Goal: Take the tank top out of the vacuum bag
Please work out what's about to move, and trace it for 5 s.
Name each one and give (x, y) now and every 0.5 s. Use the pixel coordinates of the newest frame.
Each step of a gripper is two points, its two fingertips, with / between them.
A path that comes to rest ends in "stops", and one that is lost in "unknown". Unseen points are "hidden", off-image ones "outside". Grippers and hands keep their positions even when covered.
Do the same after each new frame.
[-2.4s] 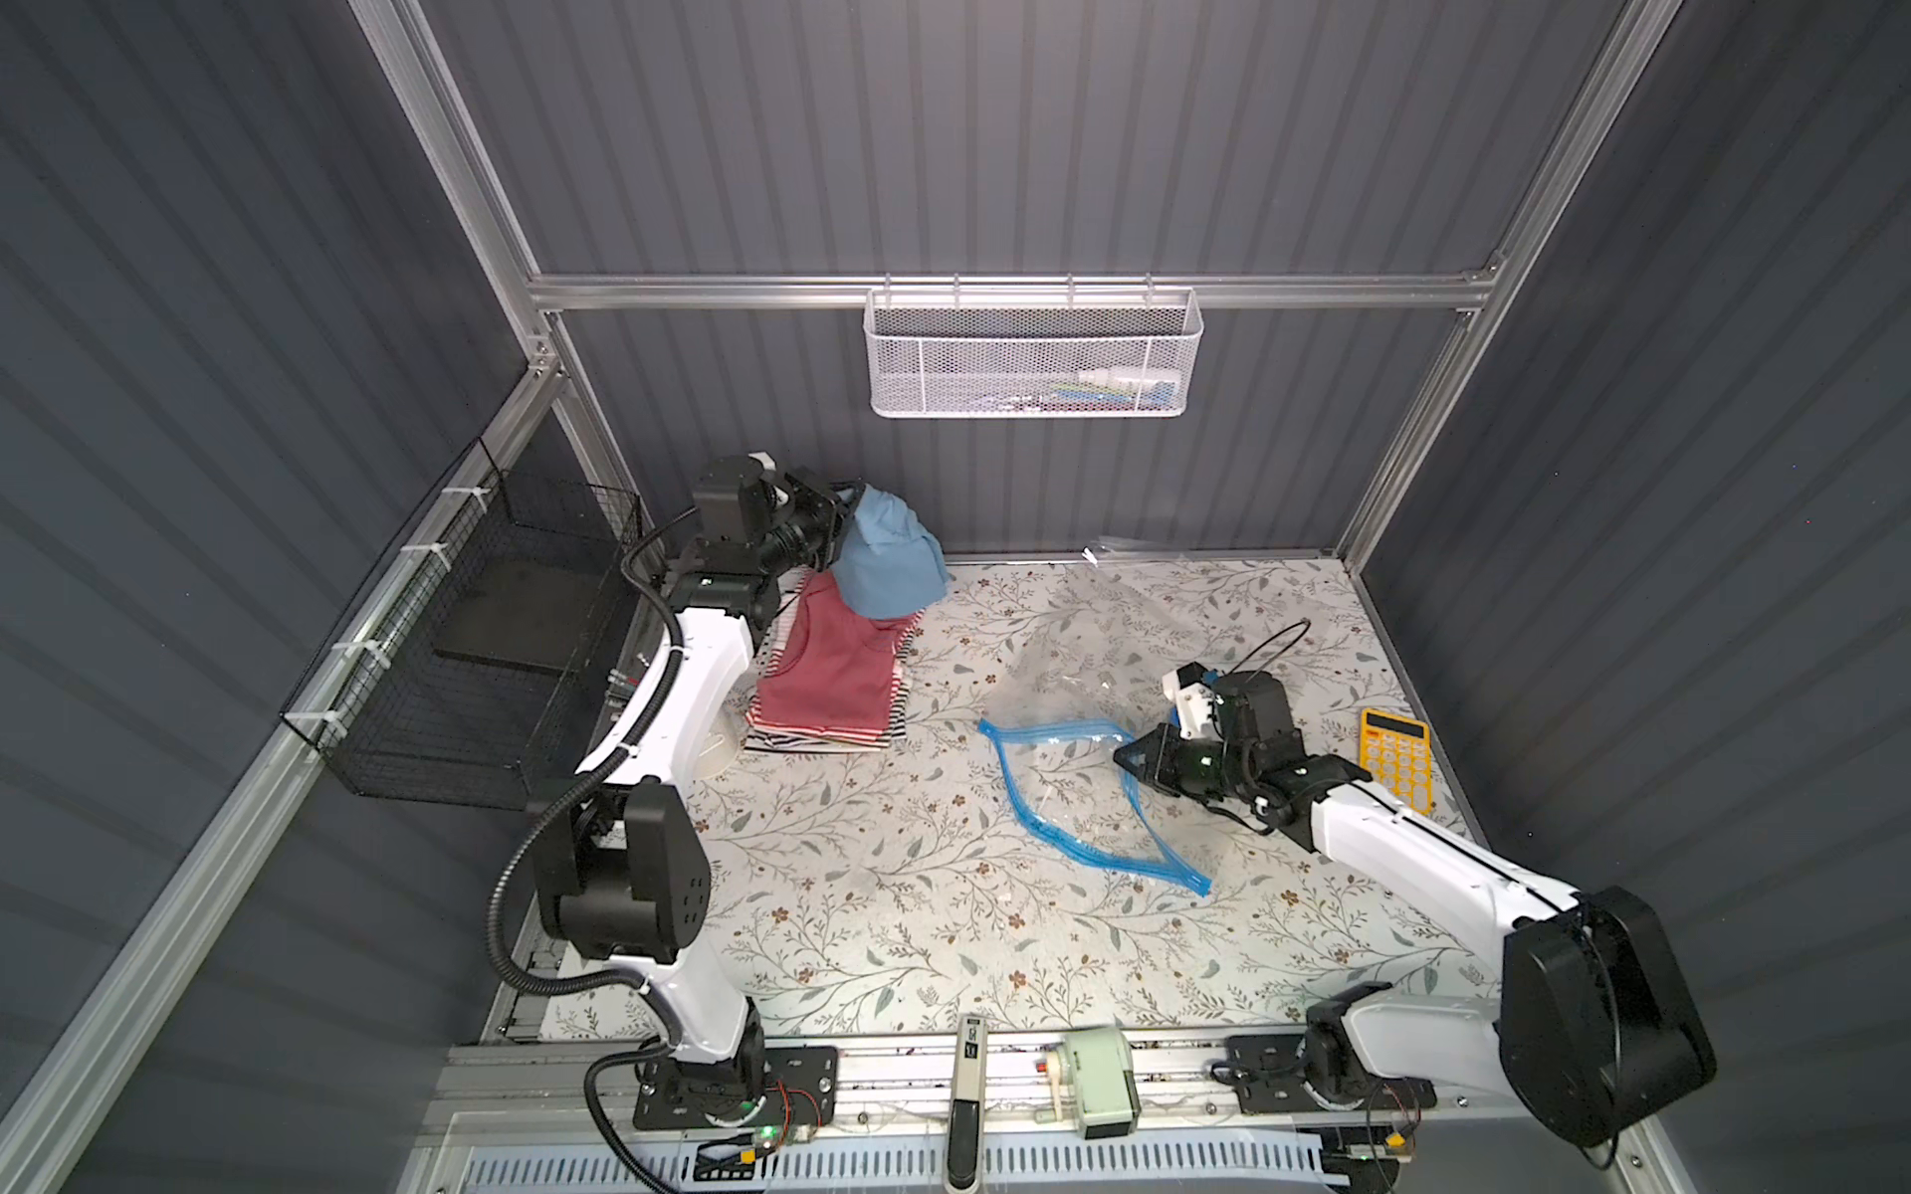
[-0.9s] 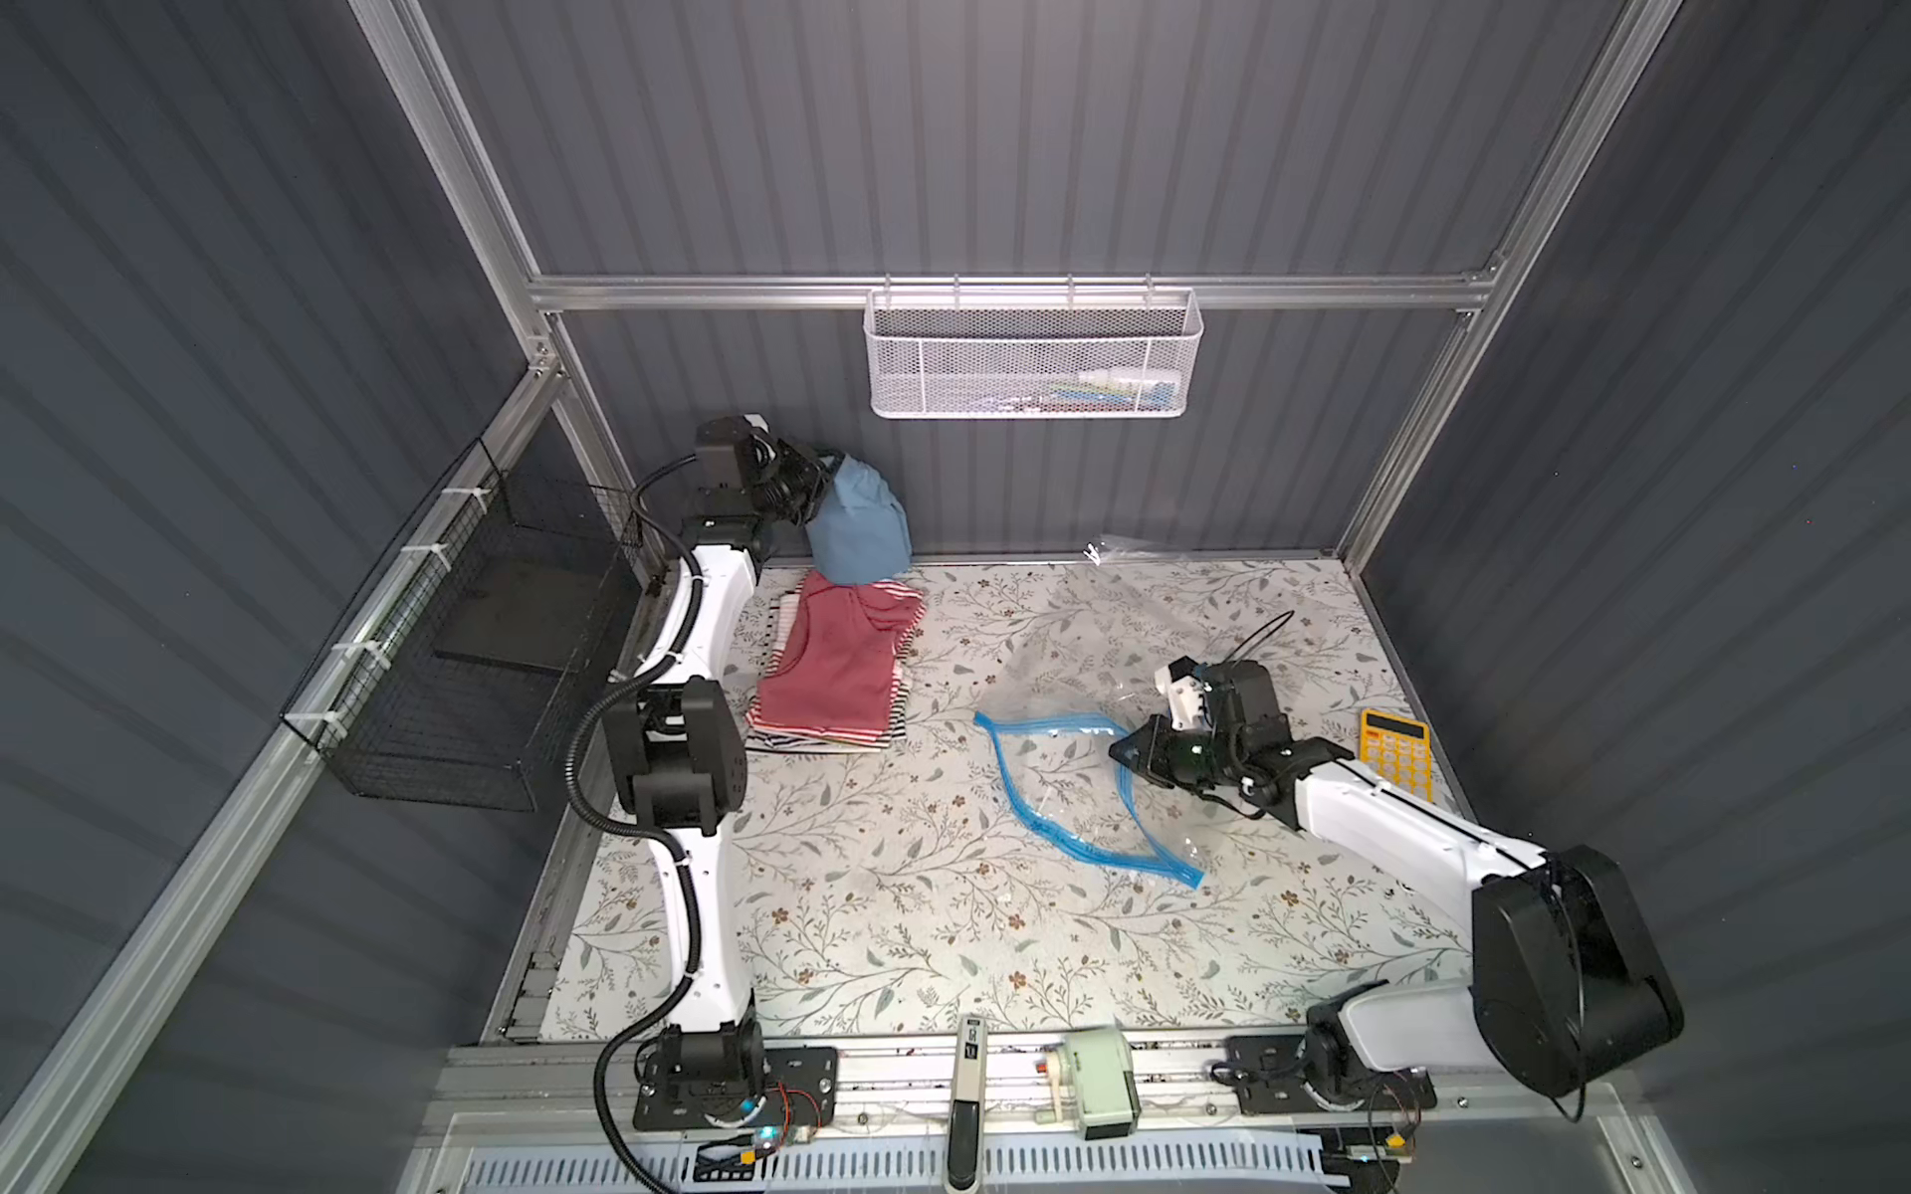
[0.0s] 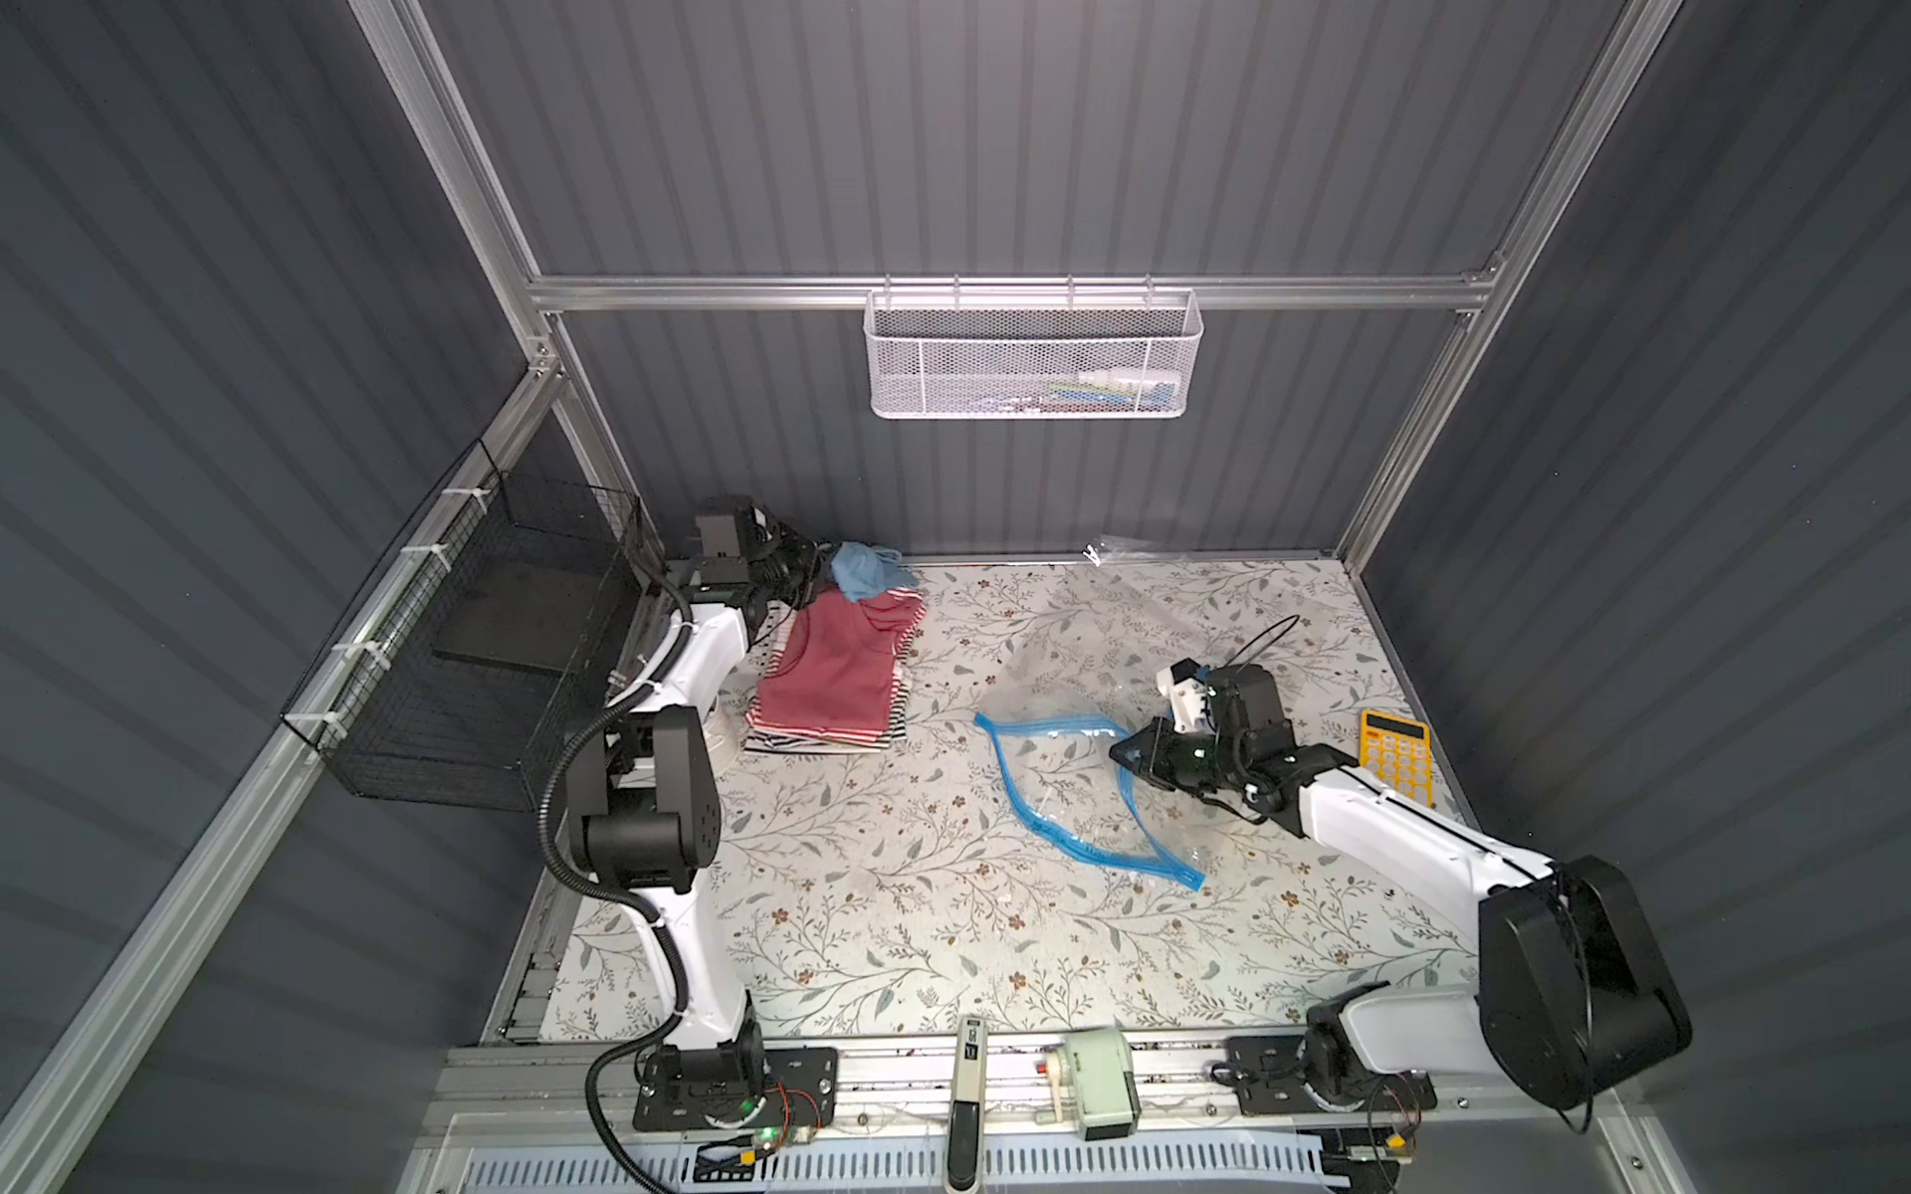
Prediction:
blue tank top: (869, 570) (863, 591) (854, 606) (852, 626) stops
robot's left gripper: (836, 544)/(836, 542) (832, 592)/(832, 590) (835, 620)/(835, 618) (853, 685)/(854, 682) (834, 726)/(855, 685) (775, 721)/(813, 693) (773, 726)/(798, 710) (773, 720)/(797, 704) (778, 717)/(800, 701) (777, 721)/(797, 707) (793, 716)/(794, 716)

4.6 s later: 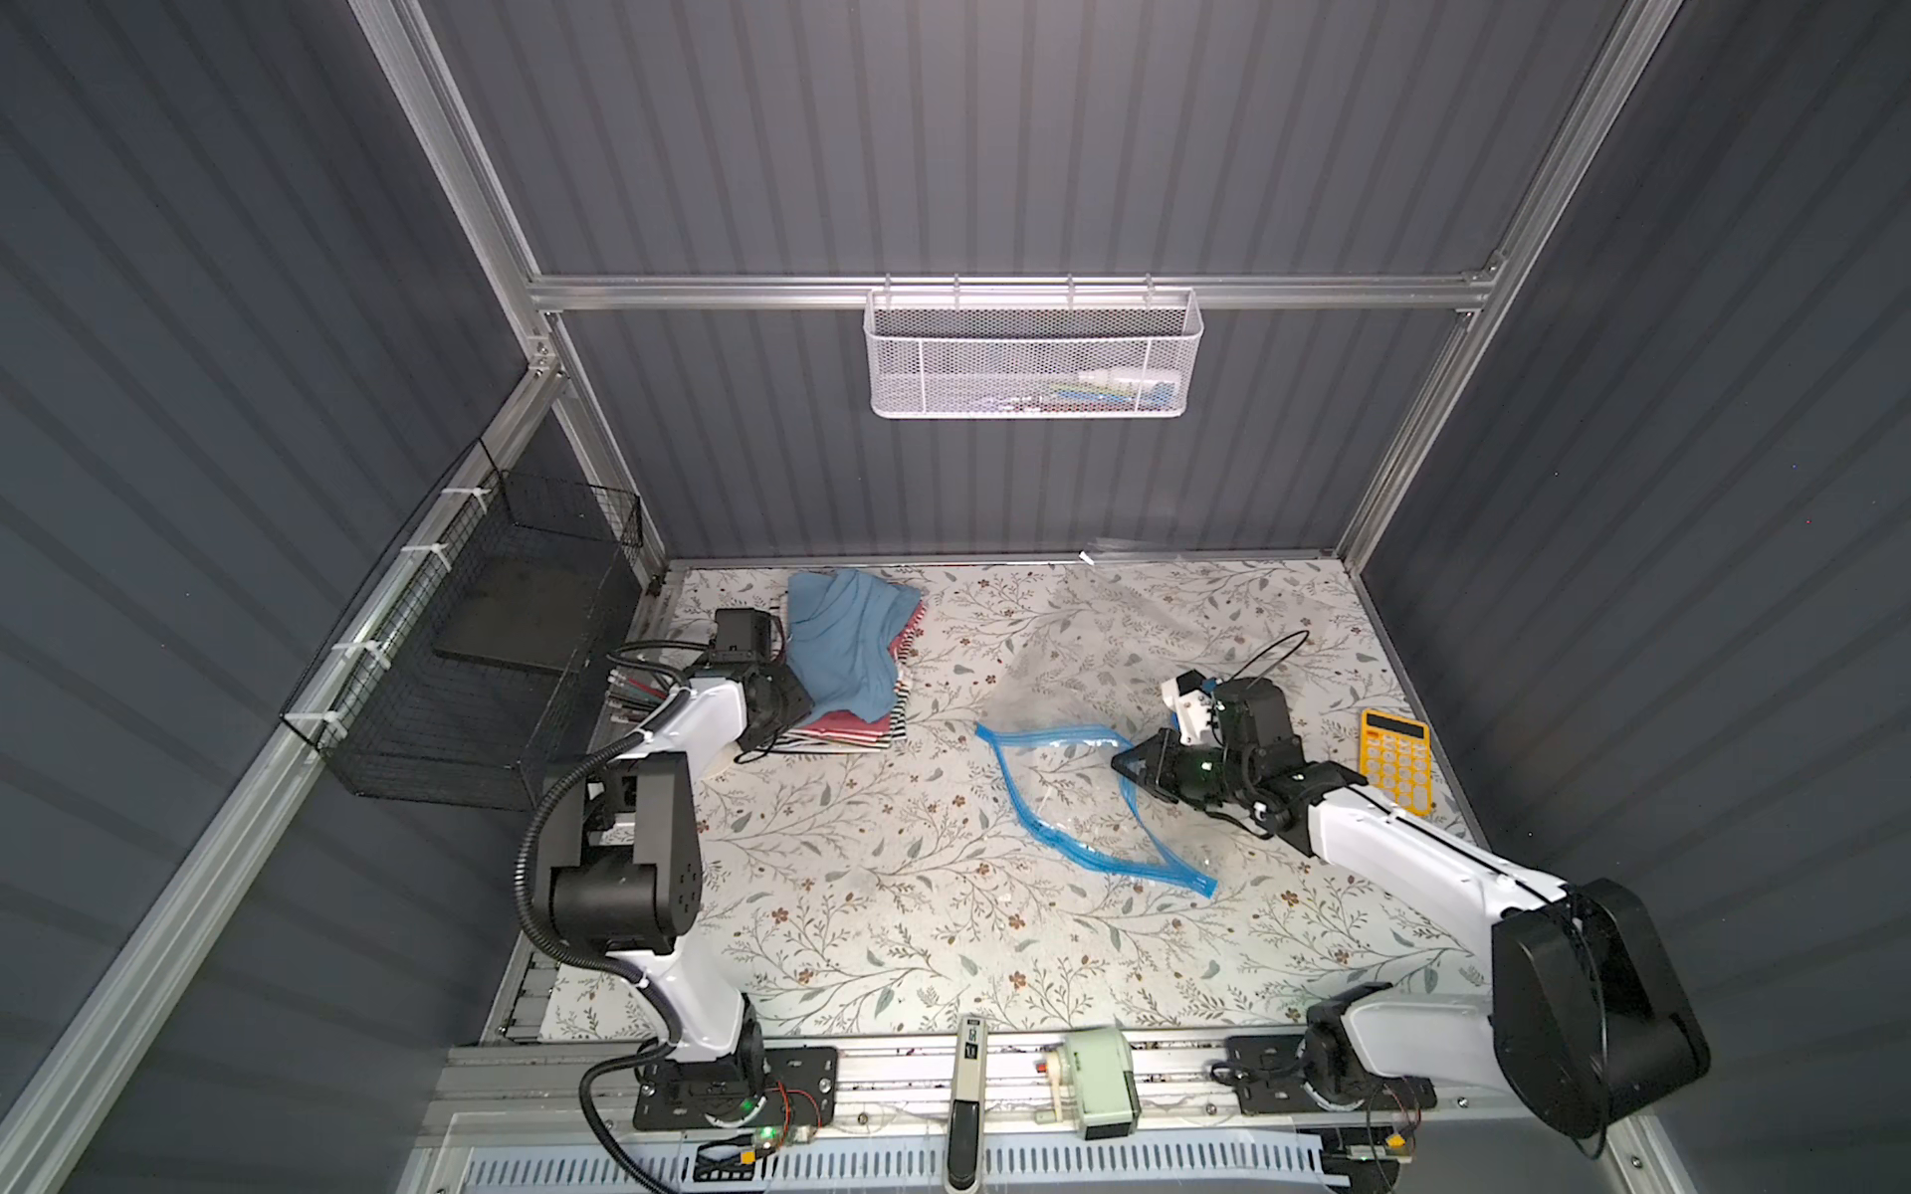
robot's left gripper: (780, 721)/(797, 708) (794, 715)/(794, 715) (792, 710)/(799, 704) (795, 725)/(808, 714) (803, 720)/(804, 720) (781, 659)/(782, 659) (756, 674)/(757, 674) (747, 679)/(757, 676) (742, 641)/(779, 630) (849, 676)/(883, 678) (867, 709)/(892, 716)

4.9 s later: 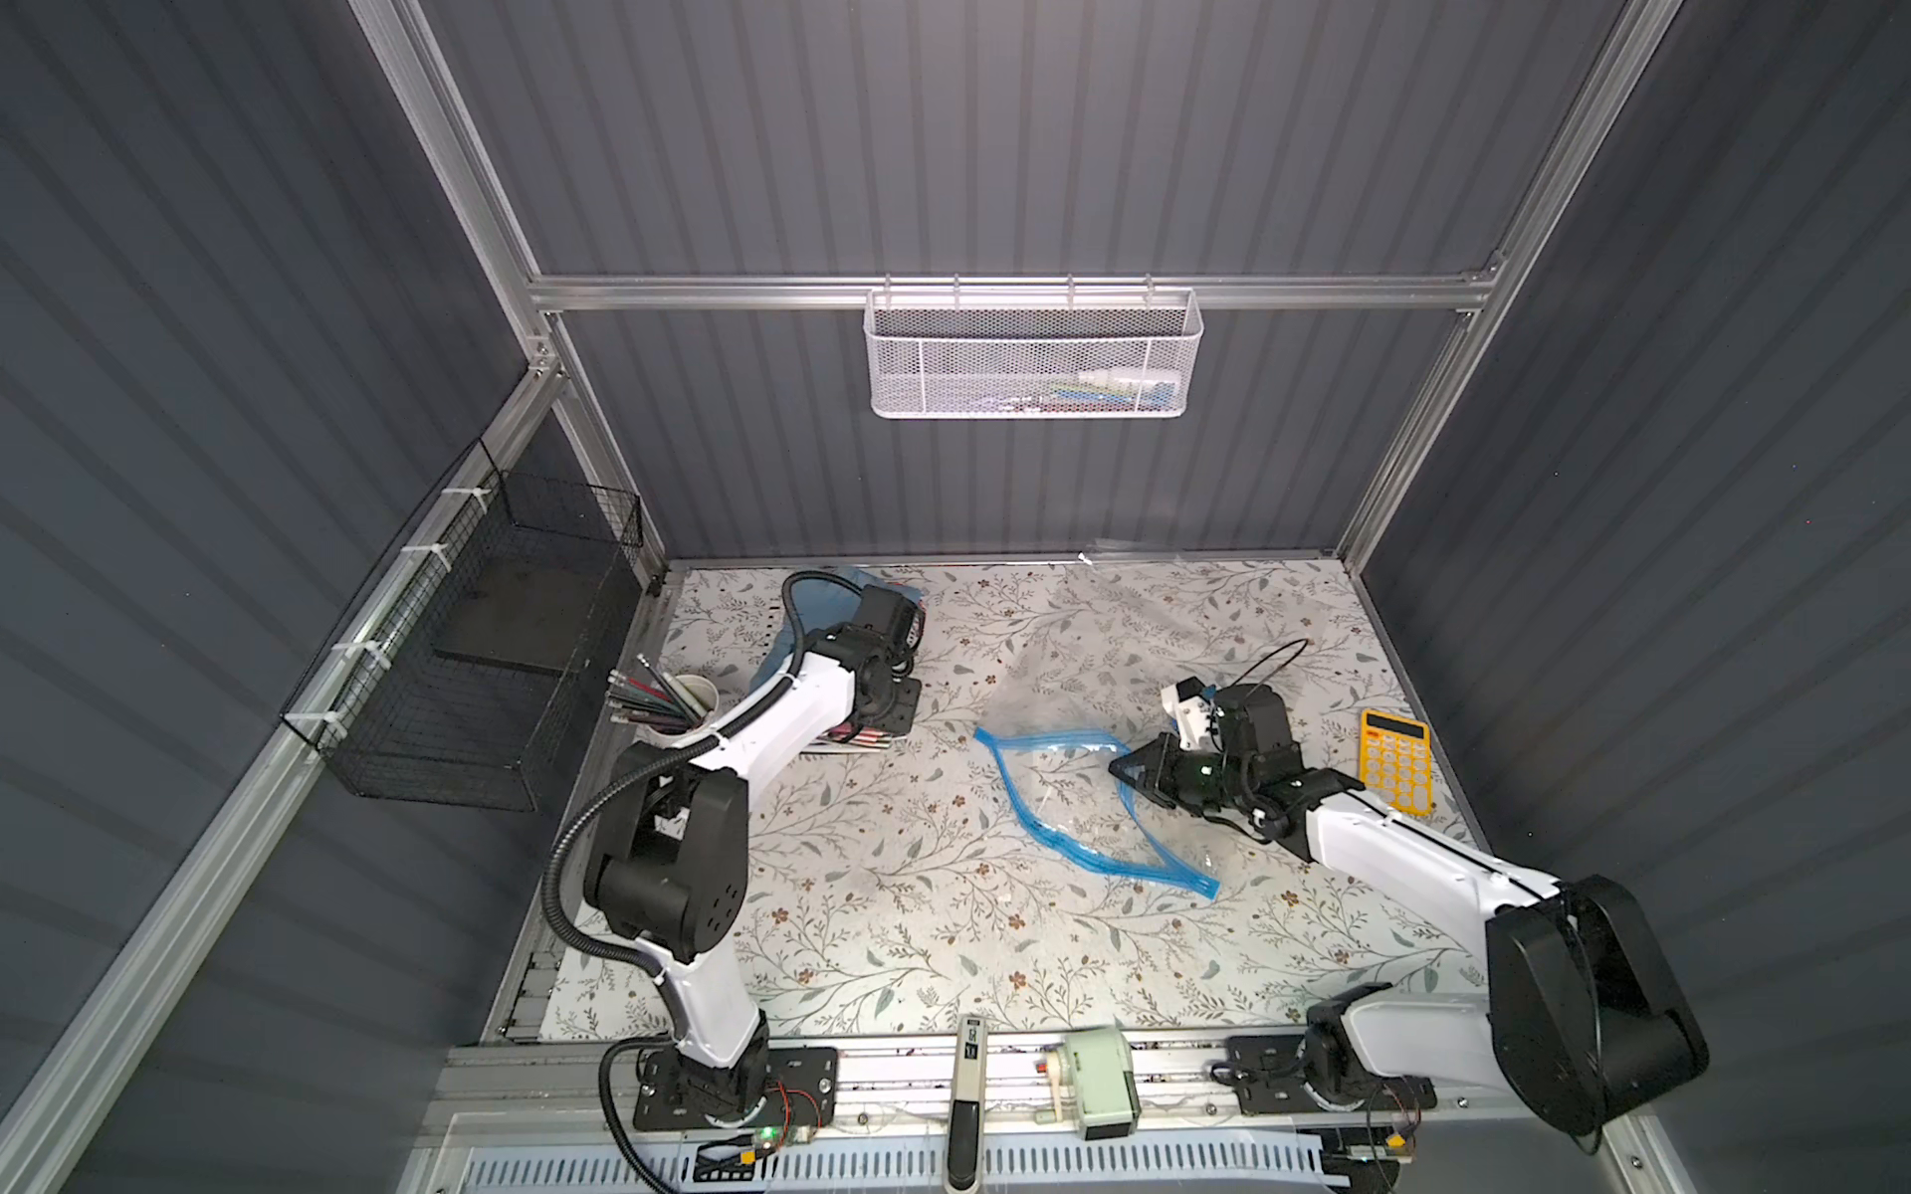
robot's left gripper: (872, 708)/(897, 714) (864, 696)/(888, 702) (862, 701)/(885, 707) (860, 703)/(875, 707) (859, 703)/(875, 707) (861, 704)/(865, 705) (852, 694)/(857, 695) (864, 693)/(867, 693) (858, 686)/(865, 687) (855, 688)/(858, 688) (881, 684)/(896, 682)

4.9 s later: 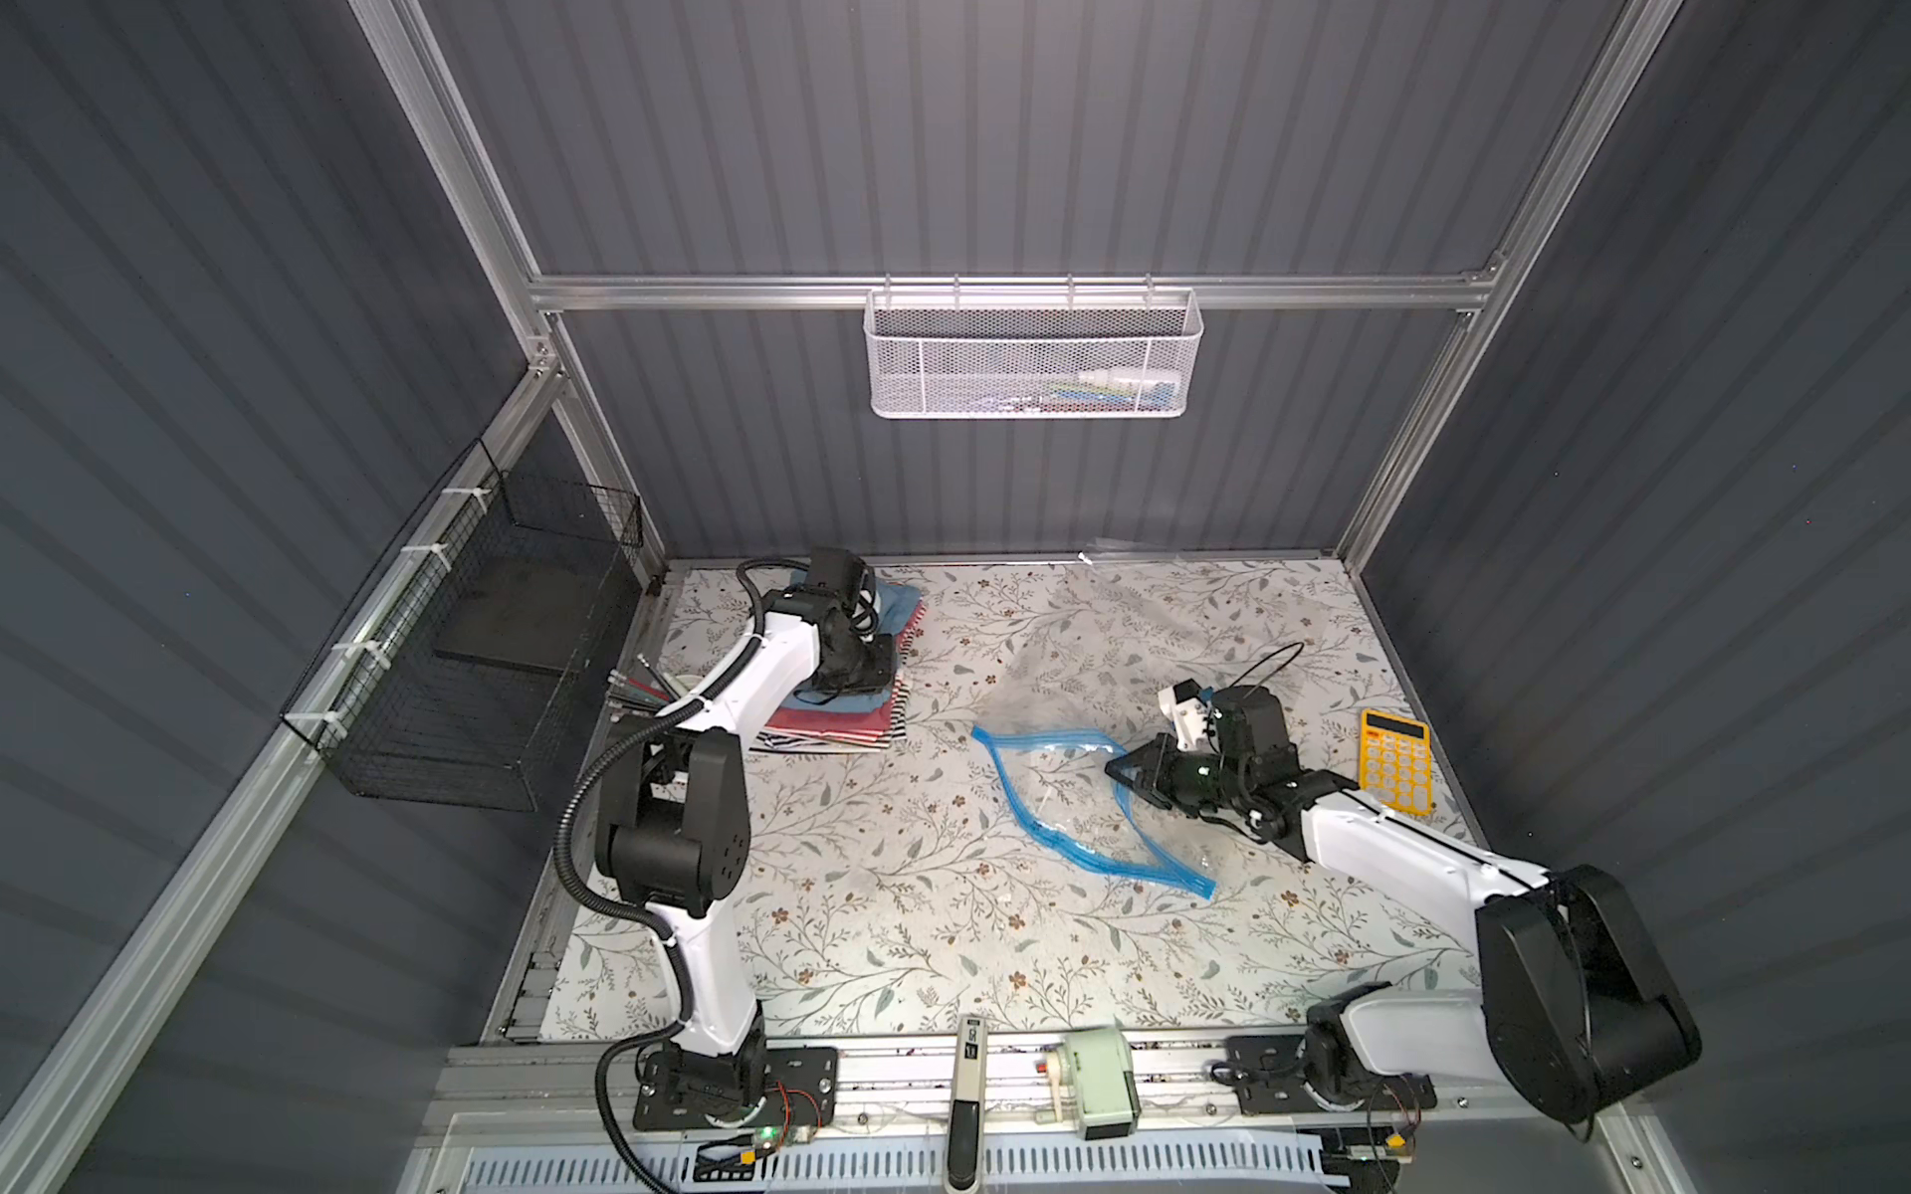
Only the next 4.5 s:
clear vacuum bag with blue zipper: (1105, 722) (1105, 722) (1105, 722) (1103, 722) (1101, 717) (1099, 698) (1098, 666) stops
robot's left gripper: (884, 683)/(890, 682) (847, 664)/(881, 661) (772, 718)/(802, 706) (749, 653)/(792, 637) (834, 609)/(873, 603) (830, 601)/(875, 595) (775, 625)/(848, 614) (737, 763)/(815, 745) (715, 804)/(792, 783) (737, 771)/(809, 764)
robot's right gripper: (1108, 764)/(1108, 764) (1105, 768)/(1105, 769) (1106, 768)/(1106, 768) (1105, 771)/(1106, 771) (1102, 758)/(1102, 758) (1097, 747)/(1097, 747) (1058, 649)/(1058, 649) (1013, 621)/(1054, 642) (1218, 683)/(1282, 694) (1232, 745)/(1308, 752)

